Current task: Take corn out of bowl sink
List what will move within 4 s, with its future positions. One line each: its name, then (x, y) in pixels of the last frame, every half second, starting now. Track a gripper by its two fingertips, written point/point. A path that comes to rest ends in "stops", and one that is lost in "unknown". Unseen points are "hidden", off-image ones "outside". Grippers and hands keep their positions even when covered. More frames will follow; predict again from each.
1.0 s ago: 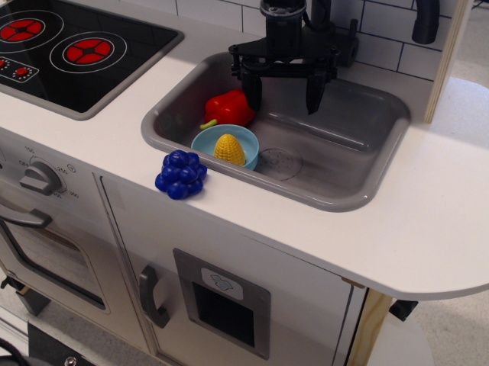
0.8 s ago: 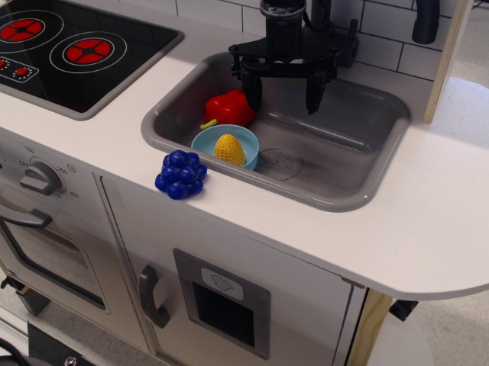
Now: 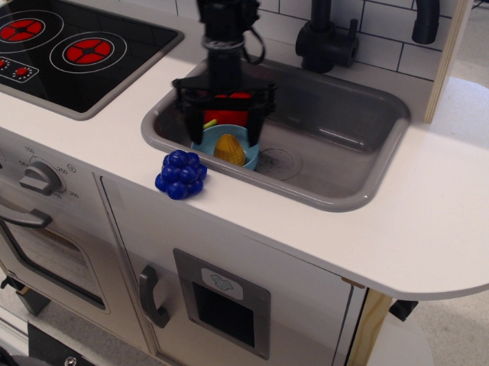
yellow toy corn: (229, 153) (228, 152) (227, 151) (226, 143) (233, 131) (281, 120) (329, 163) (331, 171) (332, 175)
black robot gripper: (197, 144)/(252, 146) (199, 152)/(246, 154) (202, 150)/(238, 152) (211, 140)/(236, 140) (219, 124)/(244, 124) (268, 112)/(294, 111) (319, 157)/(344, 158) (311, 168)/(352, 170) (302, 152)/(361, 154)

